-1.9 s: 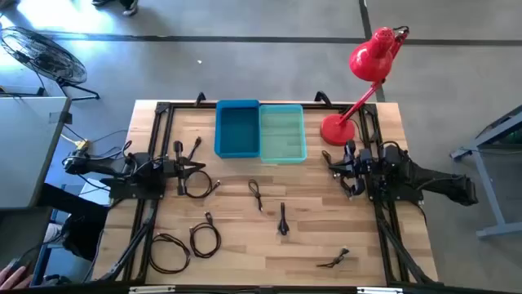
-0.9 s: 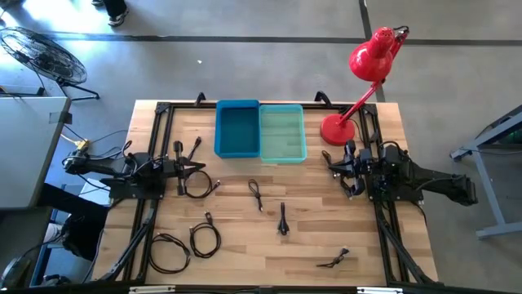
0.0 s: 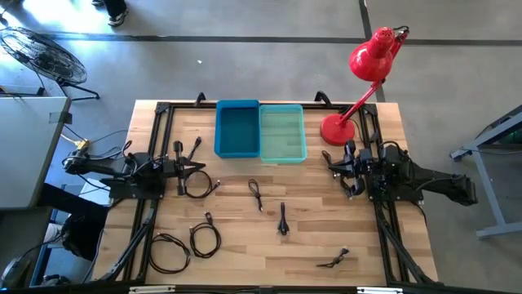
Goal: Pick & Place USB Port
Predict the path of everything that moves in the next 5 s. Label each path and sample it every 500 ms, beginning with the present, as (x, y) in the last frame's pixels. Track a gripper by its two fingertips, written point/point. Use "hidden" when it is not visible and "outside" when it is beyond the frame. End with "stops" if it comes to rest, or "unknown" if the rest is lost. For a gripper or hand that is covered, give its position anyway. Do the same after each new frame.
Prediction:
robot's left gripper: (206, 166)/(206, 167) (206, 166)/(206, 166) (206, 165)/(206, 165) (206, 161)/(206, 161) (203, 152)/(203, 152) (203, 154)/(203, 154) (205, 158)/(205, 158) (205, 163)/(205, 163) stops
robot's right gripper: (328, 167)/(328, 167) (328, 167)/(328, 167) (329, 163)/(329, 163) (361, 137)/(361, 137) (342, 117)/(342, 117) (331, 143)/(334, 138) (328, 163)/(334, 155) (327, 163)/(335, 157) (328, 165)/(335, 158) (327, 169)/(333, 164) (326, 168)/(327, 167)

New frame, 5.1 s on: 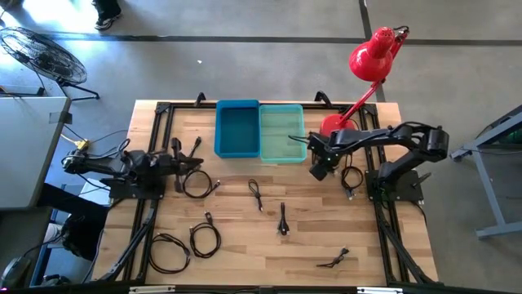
short black bundled cable: (330, 164) (312, 154) (294, 145) (288, 147) (289, 149) (287, 150) (284, 149) (284, 147) (283, 145) (273, 140) (257, 133)
robot's left gripper: (203, 161)/(203, 161) (196, 154)/(196, 154) (197, 147)/(197, 147) (222, 143)/(222, 145) (243, 140)/(243, 157) (268, 139)/(264, 156) (280, 142)/(276, 158) (283, 141)/(279, 156) (282, 148)/(281, 150) (268, 138)/(268, 140) (217, 102)/(217, 104)
robot's right gripper: (322, 167)/(323, 167) (308, 154)/(309, 152) (288, 143)/(288, 142) (282, 149)/(282, 147) (282, 154)/(282, 151) (277, 152)/(277, 150) (277, 153)/(277, 151) (277, 154)/(277, 151) (277, 153)/(277, 151) (281, 144)/(283, 130) (289, 136)/(292, 122)

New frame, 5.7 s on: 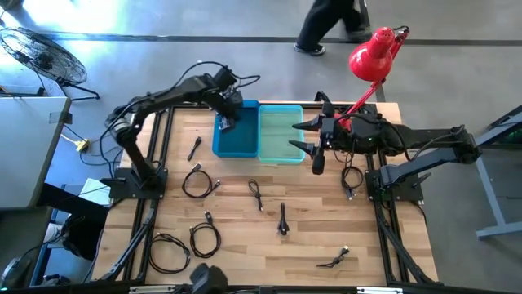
short black bundled cable: (194, 149) (194, 149) (194, 149) (194, 149) (194, 149) hidden (195, 147) (203, 133) (213, 115) (223, 113) (233, 133)
robot's left gripper: (238, 117)/(238, 118) (237, 114)/(238, 121) (223, 101)/(222, 112) (184, 119)/(186, 129) (187, 137)/(191, 146) (191, 144)/(195, 152) (194, 148)/(195, 153) (183, 138)/(183, 139) (210, 103)/(210, 103) (229, 114)/(229, 114) (233, 118)/(233, 125)
robot's right gripper: (289, 141)/(292, 128) (289, 143)/(292, 129) (290, 143)/(292, 130) (290, 143)/(292, 130) (290, 143)/(292, 130) (290, 144)/(292, 131) (289, 147)/(291, 133) (289, 148)/(291, 135) (289, 146)/(292, 133) (290, 147)/(292, 134) (291, 152)/(293, 139)

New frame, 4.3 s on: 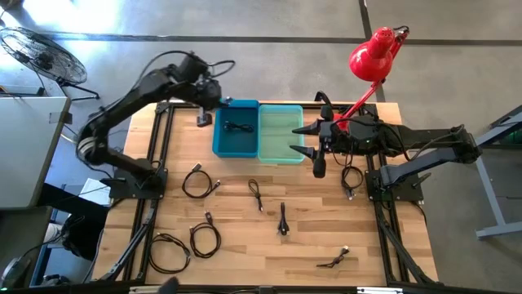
short black bundled cable: (219, 105) (229, 125) (238, 146) stops
coiled black USB cable: (199, 183) (199, 183) (199, 183) (199, 183) (199, 183) (199, 183) (196, 186) (196, 186) (206, 161) (216, 109) (250, 130)
robot's left gripper: (222, 106)/(222, 106) (232, 120)/(232, 123) (234, 117)/(234, 126) (204, 135)/(203, 143) (186, 139)/(186, 151) (182, 169)/(184, 178) (186, 170)/(190, 178) (190, 176)/(190, 177) (205, 143)/(205, 143) (215, 88)/(216, 89) (247, 105)/(247, 106)
robot's right gripper: (290, 146)/(292, 133) (290, 150)/(293, 137) (291, 152)/(293, 139) (291, 147)/(293, 134) (291, 146)/(293, 132) (291, 150)/(293, 137) (292, 153)/(292, 140) (292, 160)/(292, 147) (289, 151)/(289, 136) (277, 135)/(279, 121) (274, 133)/(275, 118)

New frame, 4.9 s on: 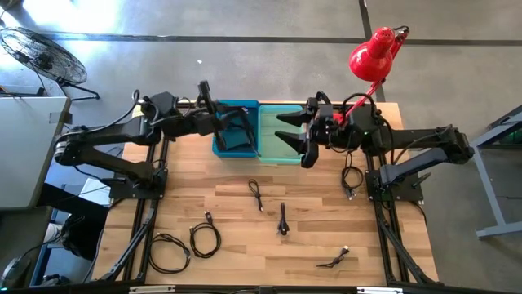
coiled black USB cable: (247, 130) (258, 130) (263, 131) (263, 128) (263, 126) (270, 125) (276, 125) (279, 129) (279, 137) stops
robot's left gripper: (245, 106)/(246, 107) (257, 107)/(258, 108) (263, 109)/(264, 110) (262, 103)/(263, 107) (232, 93)/(234, 102) (207, 122)/(206, 131) (205, 123)/(205, 131) (211, 129)/(210, 137) stops
robot's right gripper: (275, 132)/(277, 118) (265, 139)/(266, 124) (265, 143)/(265, 129) (265, 136)/(265, 135) (274, 133)/(274, 133) (296, 117)/(296, 117) (281, 128)/(281, 128) (280, 137)/(280, 137) (274, 135)/(277, 130) (287, 132)/(290, 123) (345, 151)/(353, 145)

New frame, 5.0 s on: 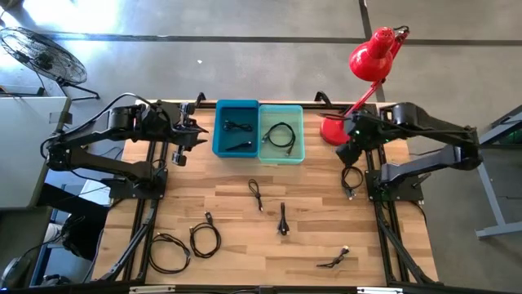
robot's right gripper: (345, 151)/(353, 145) (350, 176)/(358, 171) (345, 191)/(352, 187) (346, 184)/(353, 179) (350, 182)/(350, 181) (336, 173)/(336, 173) (338, 174)/(339, 173) (339, 181)/(345, 173) (346, 189)/(351, 179) (347, 194)/(352, 186) (335, 180)/(336, 179)

